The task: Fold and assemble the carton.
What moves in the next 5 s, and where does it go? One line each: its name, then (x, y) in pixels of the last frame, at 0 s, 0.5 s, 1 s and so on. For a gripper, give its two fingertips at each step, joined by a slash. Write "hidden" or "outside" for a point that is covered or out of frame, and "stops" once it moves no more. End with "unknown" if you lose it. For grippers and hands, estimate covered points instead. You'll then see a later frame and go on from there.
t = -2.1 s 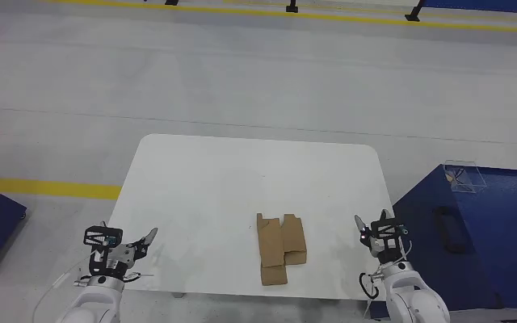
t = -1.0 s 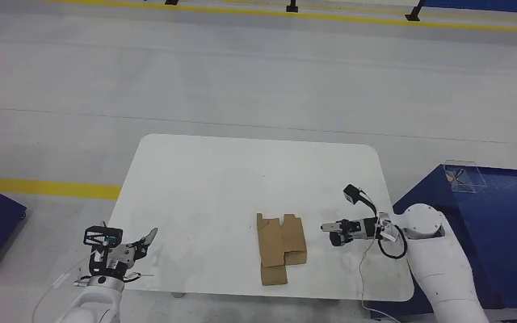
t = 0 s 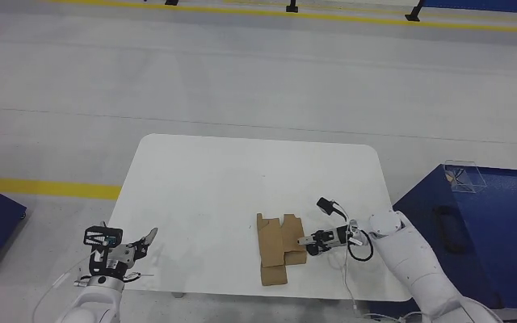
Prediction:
brown cardboard carton: (280, 246) (279, 247) (269, 226) (259, 204) (260, 191) (260, 191) (261, 188) (268, 174) (274, 160) (280, 146) (282, 141)
robot's right gripper: (298, 241)/(310, 249) (291, 241)/(302, 248) (284, 235)/(284, 235) (273, 201)/(272, 201) (286, 198)/(285, 198) (286, 198)/(285, 198) (285, 199)/(285, 199) (308, 205)/(308, 206) (288, 170)/(289, 170) (295, 155)/(295, 156) (297, 154)/(297, 155)

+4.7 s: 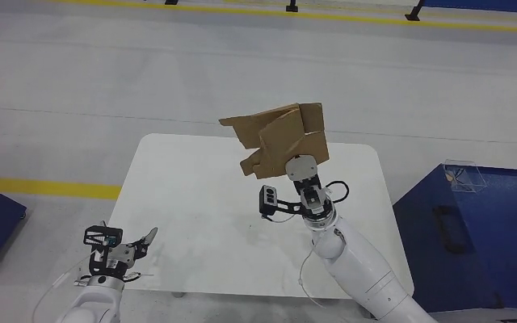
brown cardboard carton: (282, 141) (282, 141) (279, 159) (276, 178) (277, 191) (295, 185) (311, 186) (324, 210) (321, 223) (294, 220) (306, 201)
robot's right gripper: (297, 154)/(297, 155) (296, 154)/(296, 154) (338, 167)/(337, 168) (296, 208)/(295, 208) (301, 203)/(300, 203) (356, 187)/(357, 186) (324, 196)/(325, 196) (292, 242)/(292, 241) (355, 218)/(355, 217) (310, 233)/(309, 233) (311, 227)/(311, 227)

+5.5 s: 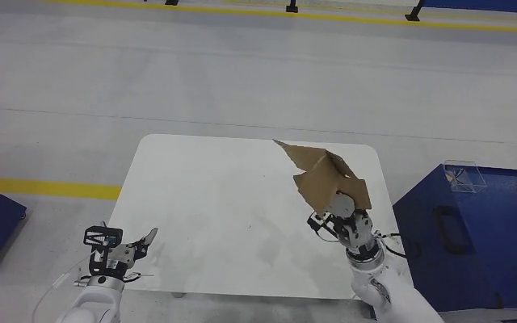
brown cardboard carton: (326, 178) (325, 177) (313, 187) (285, 215) (256, 242) (243, 256) (235, 263) (236, 253) (245, 231) (252, 235) (256, 238)
robot's left gripper: (105, 224)/(158, 230) (105, 224)/(158, 230) (105, 224)/(158, 230) (106, 224)/(158, 231) (175, 237)/(172, 226) (218, 267)/(211, 258) (220, 263)/(220, 263) (223, 256)/(223, 255) (227, 224)/(226, 224) (236, 234)/(235, 234) (242, 237)/(242, 237)
robot's right gripper: (338, 189)/(338, 190) (306, 196)/(306, 196) (339, 210)/(338, 210) (304, 232)/(303, 233) (274, 249)/(274, 249) (253, 269)/(253, 270) (251, 269)/(251, 270) (269, 253)/(258, 261) (309, 252)/(290, 230) (281, 274)/(275, 237) (257, 272)/(256, 253)

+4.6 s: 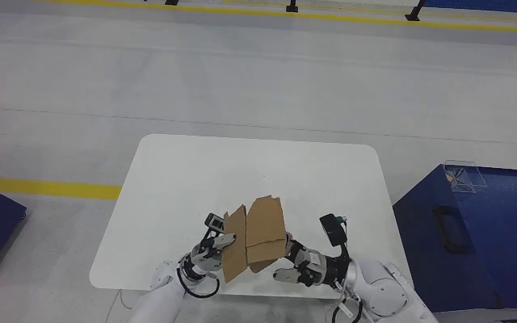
brown cardboard carton: (254, 237) (257, 238) (275, 232) (285, 226) (273, 229) (243, 254) (249, 248) (251, 244) (257, 243) (253, 250) (250, 248)
robot's left gripper: (237, 236)/(236, 235) (242, 236)/(242, 236) (235, 222)/(215, 214) (207, 211)/(156, 199) (201, 200)/(154, 193) (229, 221)/(198, 212) (238, 228)/(214, 215) (222, 224)/(202, 218) (204, 240)/(227, 251) (219, 245)/(245, 256) (240, 244)/(243, 245)
robot's right gripper: (276, 277)/(272, 238) (257, 264)/(257, 257) (275, 243)/(275, 243) (297, 232)/(297, 232) (278, 243)/(278, 243) (270, 271)/(270, 270) (272, 263)/(272, 262) (277, 251)/(277, 250) (280, 251)/(280, 251) (269, 262)/(270, 262) (268, 262)/(268, 262)

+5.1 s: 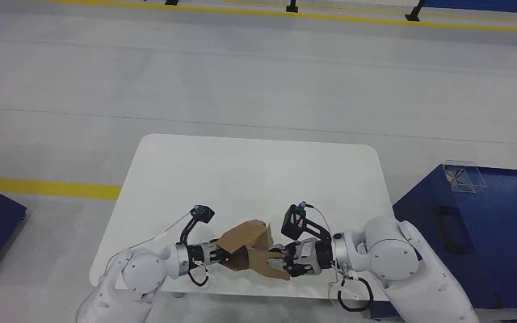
brown cardboard carton: (250, 247) (243, 246) (238, 234) (233, 211) (247, 217) (254, 221) (250, 218) (246, 213) (254, 221) (261, 238) (259, 235)
robot's left gripper: (241, 244)/(241, 245) (240, 241)/(240, 241) (239, 243)/(240, 243) (241, 227)/(241, 226) (260, 241)/(260, 241) (263, 241)/(262, 240) (260, 236)/(260, 236) (257, 230)/(257, 229) (261, 237)/(261, 236) (268, 256)/(267, 255) (266, 252)/(266, 252)
robot's right gripper: (267, 262)/(267, 262) (266, 271)/(277, 238) (282, 255)/(300, 215) (295, 231)/(322, 201) (292, 216)/(327, 191) (275, 236)/(308, 210) (277, 227)/(308, 202) (275, 234)/(307, 204) (281, 224)/(312, 199) (279, 224)/(311, 199) (283, 216)/(316, 193)

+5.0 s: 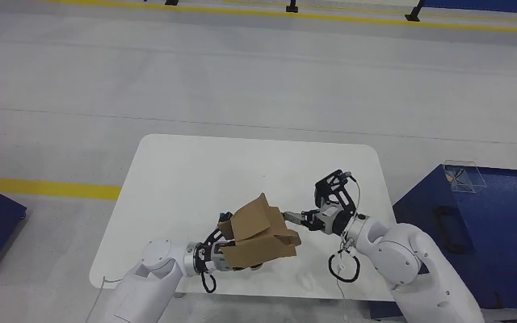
brown cardboard carton: (259, 235) (260, 237) (260, 240) (257, 236) (247, 224) (245, 224) (249, 231) stops
robot's left gripper: (266, 252)/(266, 252) (267, 251)/(267, 251) (267, 254)/(267, 253) (266, 251)/(266, 251) (258, 237)/(258, 237) (260, 239)/(259, 239) (259, 246)/(259, 245) (264, 252)/(264, 252) (263, 250)/(263, 250) (256, 239)/(256, 239) (259, 243)/(259, 243)
robot's right gripper: (283, 216)/(316, 193) (287, 216)/(320, 190) (270, 228)/(303, 199) (268, 227)/(301, 199) (293, 220)/(325, 197) (274, 229)/(307, 203) (274, 223)/(308, 197) (269, 231)/(302, 201) (268, 228)/(301, 200) (286, 230)/(318, 204) (264, 231)/(298, 202)

